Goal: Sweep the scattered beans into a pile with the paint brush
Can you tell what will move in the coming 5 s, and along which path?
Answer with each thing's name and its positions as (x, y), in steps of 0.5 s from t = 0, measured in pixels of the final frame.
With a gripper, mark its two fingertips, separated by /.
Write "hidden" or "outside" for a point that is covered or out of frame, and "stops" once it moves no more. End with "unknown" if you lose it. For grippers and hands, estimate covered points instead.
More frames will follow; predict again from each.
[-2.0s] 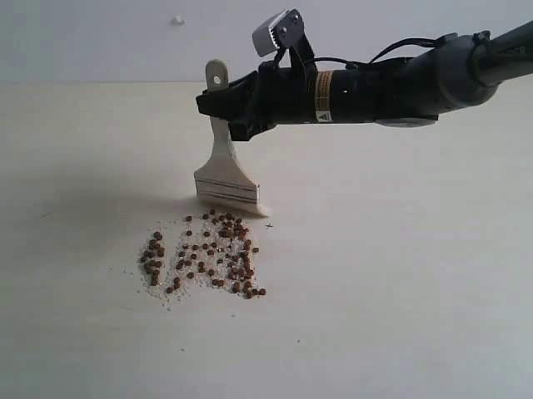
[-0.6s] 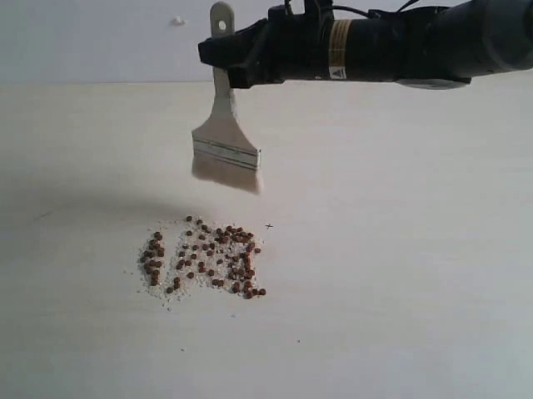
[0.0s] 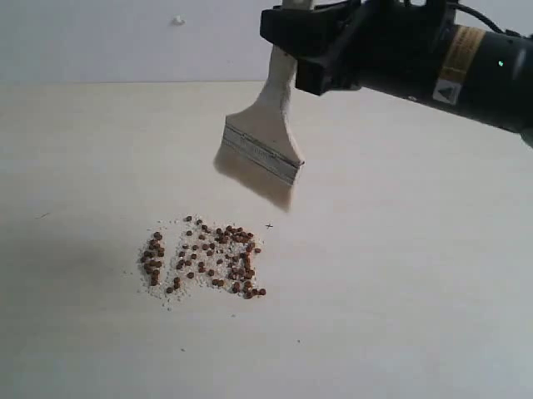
wooden paint brush: (266, 126) (236, 202) (214, 220) (192, 237) (181, 234) (177, 216) (160, 209) (115, 212) (137, 228) (182, 225) (198, 217)
brown beans and white grains: (204, 258) (204, 258) (204, 258) (204, 258) (204, 257) (205, 257) (206, 257) (206, 257) (206, 257) (217, 256) (225, 255)
robot's right gripper: (261, 22)/(268, 19) (226, 108)/(233, 103) (170, 156)/(177, 152) (142, 180)/(150, 176) (172, 152)/(181, 148) (162, 132)/(171, 128) (158, 118)/(168, 117) (136, 127)/(147, 129) (174, 156)/(183, 159) (225, 145)/(234, 148) (222, 129)/(231, 131)

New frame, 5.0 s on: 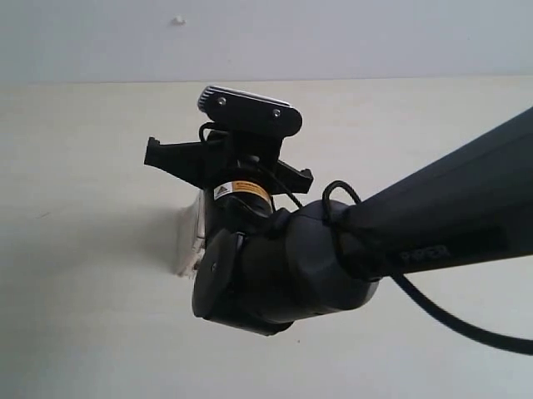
wooden paint brush: (198, 217) (183, 208) (197, 133) (235, 114) (241, 150) (215, 126) (192, 155) (201, 165) (204, 167) (207, 172) (214, 181)
robot's right gripper: (222, 129)/(231, 131) (209, 120)/(219, 123) (191, 36)/(203, 36) (198, 29)/(205, 23) (209, 88)/(211, 82) (180, 75)/(181, 68) (156, 107)/(156, 101) (163, 124)/(163, 118) (163, 120)/(163, 115) (166, 127)/(166, 122) (170, 135)/(170, 129)

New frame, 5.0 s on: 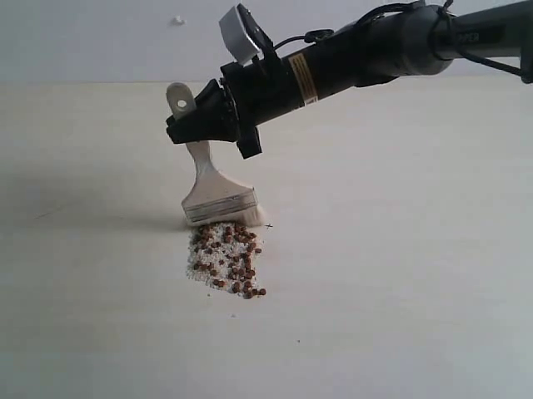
wooden paint brush: (214, 181) (237, 180) (259, 178) (281, 176) (289, 179) (296, 181) (304, 184) (304, 223) (304, 262) (278, 265) (267, 285)
robot's right gripper: (170, 135)/(170, 129) (174, 113)/(174, 107) (217, 66)/(219, 61) (250, 104)/(252, 97) (285, 170)/(288, 161) (286, 164)/(289, 155) (283, 112)/(287, 102) (265, 190)/(264, 181) (263, 204)/(263, 196) (229, 218)/(227, 209) (213, 238)/(212, 229)

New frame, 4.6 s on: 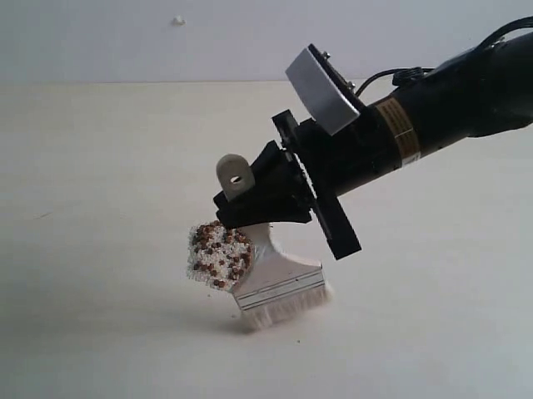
wooden paint brush: (272, 267) (266, 289) (254, 264) (246, 249) (244, 244) (252, 234) (260, 223) (276, 233) (272, 230) (212, 213) (200, 224)
robot's right gripper: (218, 219)/(216, 209) (212, 238)/(210, 229) (200, 213)/(199, 205) (192, 197)/(191, 190) (191, 189)/(191, 182) (193, 175)/(193, 168) (204, 156)/(204, 148) (259, 142)/(263, 135) (265, 142)/(270, 137) (197, 118)/(203, 114) (185, 130)/(192, 127)

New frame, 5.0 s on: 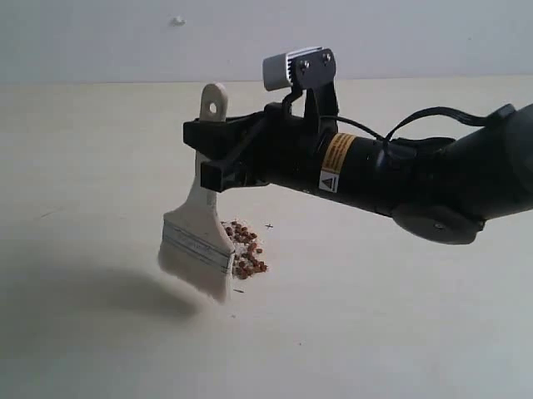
wooden paint brush: (200, 224) (207, 229) (213, 234) (221, 224) (212, 217) (263, 155) (224, 146) (216, 150) (208, 167) (206, 153) (225, 109)
robot's right gripper: (185, 130)/(192, 127) (185, 145)/(192, 143) (204, 145)/(212, 143) (213, 137)/(220, 135) (207, 125)/(214, 123) (235, 80)/(240, 75) (187, 84)/(189, 77) (178, 93)/(179, 88) (163, 107)/(163, 101) (157, 108)/(157, 102) outside

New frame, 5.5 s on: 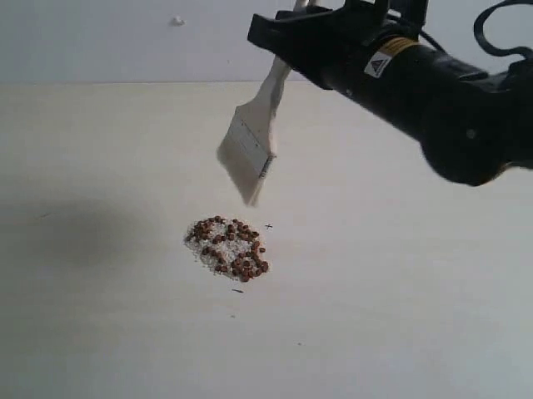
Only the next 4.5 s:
wooden paint brush: (255, 127) (197, 148) (156, 163) hidden hidden hidden (183, 179) (187, 179) (183, 179) (167, 176)
robot's right gripper: (274, 24)/(283, 26) (205, 63)/(217, 63) (175, 57)/(187, 60) (145, 84)/(156, 87) (146, 96)/(156, 97) (156, 94)/(166, 94) (170, 105)/(179, 105) (177, 106)/(186, 105) (168, 105)/(178, 104) (158, 100)/(168, 99)

